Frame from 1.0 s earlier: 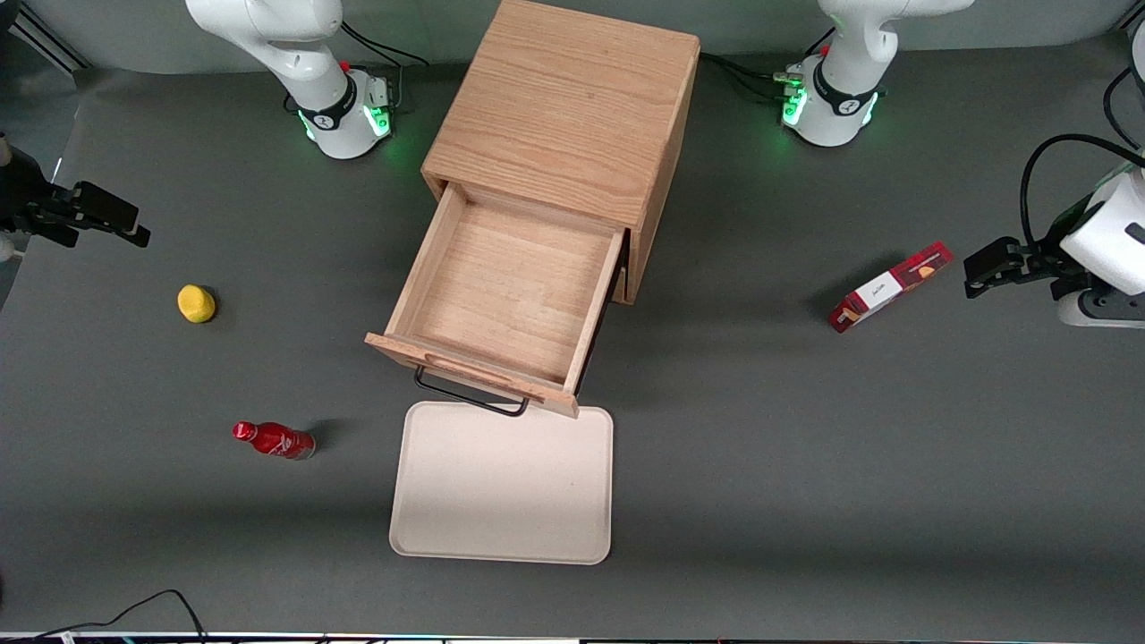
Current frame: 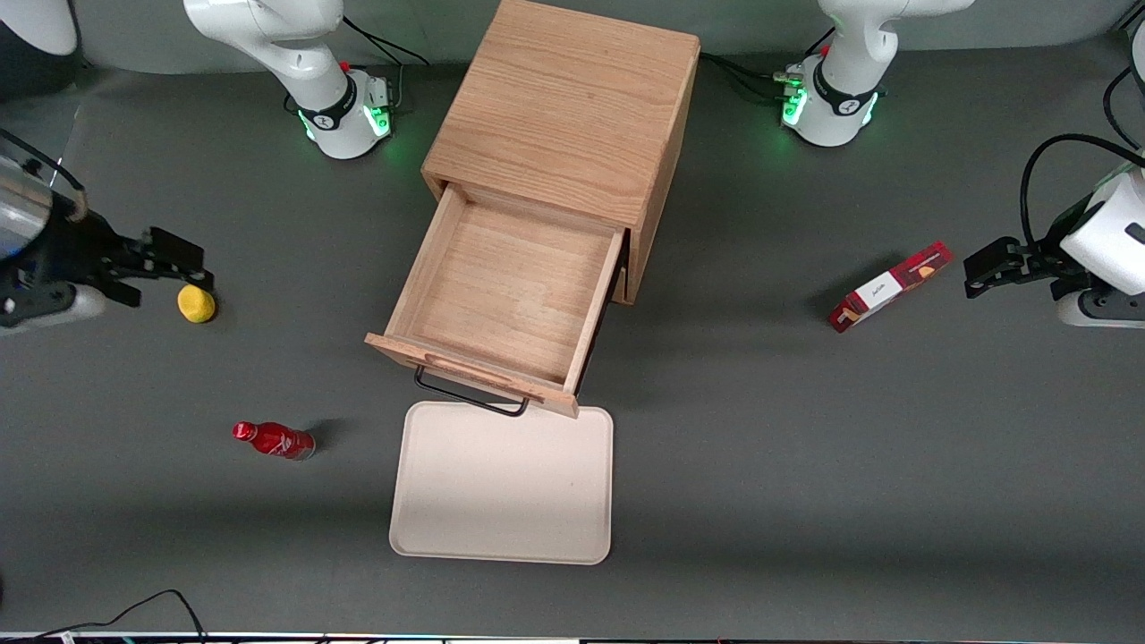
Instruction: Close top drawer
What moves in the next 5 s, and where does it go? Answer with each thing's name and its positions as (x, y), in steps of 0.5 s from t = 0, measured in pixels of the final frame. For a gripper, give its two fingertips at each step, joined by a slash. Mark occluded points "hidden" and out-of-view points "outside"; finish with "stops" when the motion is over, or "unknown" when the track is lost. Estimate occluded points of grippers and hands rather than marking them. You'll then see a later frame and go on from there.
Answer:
wooden top drawer: (508, 297) (508, 297) (508, 297) (508, 297) (508, 297) (508, 297) (509, 296) (511, 290) (515, 279) (522, 261) (531, 238)
gripper: (143, 299)/(210, 284) (245, 372)/(308, 344) (359, 422)/(411, 375) (406, 436)/(447, 387) (425, 434)/(463, 387) (428, 436)/(464, 390) (427, 437)/(463, 391) (434, 435)/(469, 388) (450, 422)/(483, 374) (457, 398)/(489, 350) (462, 368)/(492, 319)

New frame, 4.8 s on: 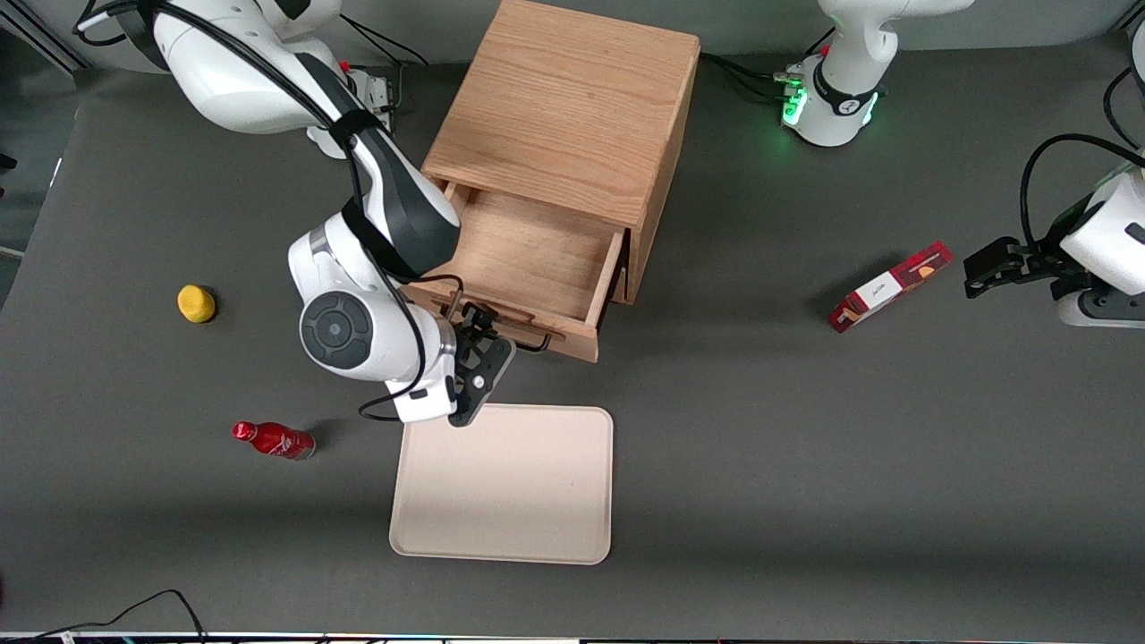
wooden top drawer: (528, 247) (536, 225) (542, 209) (549, 192) (555, 177) (557, 170) stops
gripper: (461, 381)/(491, 332) (467, 355)/(496, 306) (479, 337)/(507, 289) (490, 318)/(517, 270) (494, 306)/(521, 258) (499, 296)/(527, 249) (504, 289)/(530, 242) (504, 288)/(531, 241) (503, 286)/(530, 239) (498, 277)/(526, 229) (455, 298)/(491, 248)

